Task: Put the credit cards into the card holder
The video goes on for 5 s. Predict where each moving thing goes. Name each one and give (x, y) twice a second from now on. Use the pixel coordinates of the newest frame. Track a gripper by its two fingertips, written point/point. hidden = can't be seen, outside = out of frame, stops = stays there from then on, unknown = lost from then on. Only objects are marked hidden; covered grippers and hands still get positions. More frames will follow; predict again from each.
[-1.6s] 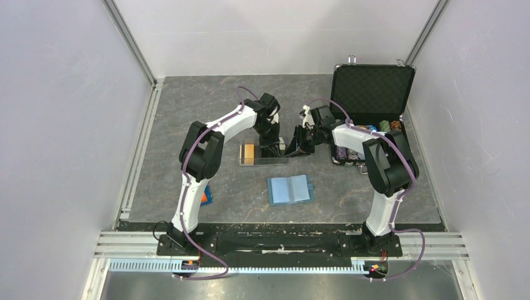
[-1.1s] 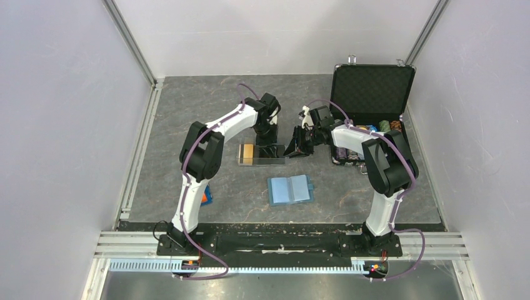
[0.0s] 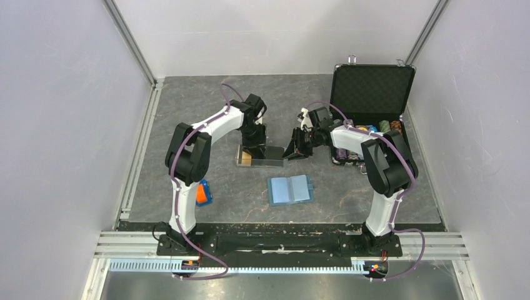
robot's left gripper: (255, 155)/(264, 154) (263, 157)/(271, 157) (268, 156)/(278, 155) (269, 158)/(276, 158) (271, 156)/(280, 155) (266, 153)/(275, 151) (275, 159)/(278, 158) (272, 159)/(277, 159) (272, 160)/(273, 160) (273, 159)/(273, 159) (275, 155)/(276, 155)

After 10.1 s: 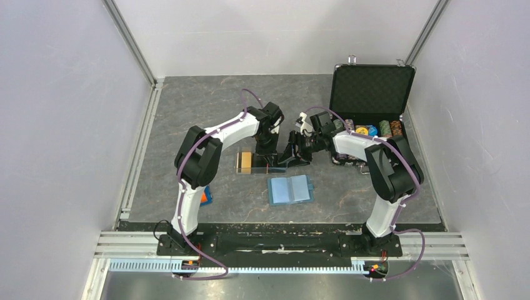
black credit card: (274, 160) (274, 160) (275, 159) (277, 158) (278, 156) (282, 155) (285, 159) (289, 162) (292, 158) (297, 176) (299, 187)
robot's left gripper: (273, 164)/(273, 164) (273, 163)/(273, 163) (274, 162)/(275, 162) (280, 158)/(281, 158) (280, 158)/(281, 158) (279, 157)/(279, 157) (275, 149)/(275, 149) (287, 161)/(287, 161) (289, 157)/(290, 157) (264, 180)/(270, 177) (263, 195)/(266, 194)
robot's right gripper: (279, 162)/(286, 166) (279, 161)/(287, 165) (279, 161)/(287, 165) (279, 162)/(287, 166) (279, 162)/(287, 166) (278, 157)/(289, 162) (294, 149)/(305, 153) (298, 159)/(300, 161) (295, 160)/(295, 160) (299, 177)/(299, 177) (301, 192)/(301, 192)

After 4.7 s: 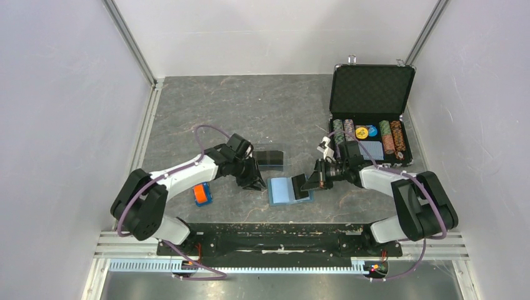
black credit card: (300, 186) (298, 187) (296, 187) (293, 187) (289, 187) (292, 186) (295, 185) (295, 183) (295, 186) (291, 188) (289, 189)
robot's left gripper: (261, 188)/(265, 187) (264, 198)/(266, 197) (268, 195)/(269, 195) (268, 195)/(269, 195) stops
robot's right gripper: (302, 188)/(302, 188) (300, 192)/(300, 192) (297, 190)/(297, 190) (295, 189)/(295, 189) (290, 189)/(290, 189) (295, 187)/(295, 187) (298, 186)/(298, 186) (296, 183)/(296, 183) (296, 188)/(296, 188) (293, 189)/(293, 189) (288, 190)/(290, 190)

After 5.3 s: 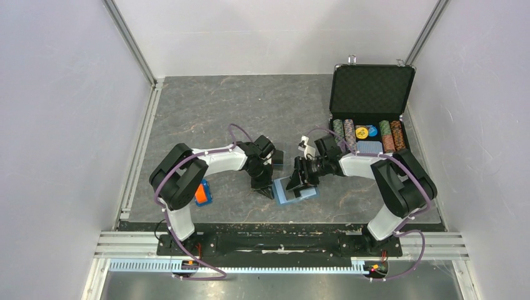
clear plastic card tray: (261, 158) (261, 158) (261, 157) (261, 157) (261, 157) (261, 157) (261, 157) (274, 157) (283, 157) stops
robot's left gripper: (273, 197)/(273, 197) (274, 196)/(274, 196) (275, 196)/(275, 196) (275, 193)/(275, 193) (280, 176)/(282, 176) (253, 147)/(257, 145) (233, 156)/(238, 155) (249, 160)/(249, 160) (258, 164)/(260, 164) stops
robot's right gripper: (287, 188)/(294, 190) (285, 190)/(292, 191) (286, 191)/(289, 191) (285, 188)/(298, 186) (288, 182)/(302, 179) (276, 158)/(289, 155) (267, 152)/(274, 150) (268, 154)/(271, 154) (273, 161)/(276, 161) (271, 163)/(275, 162) (272, 162)/(272, 162)

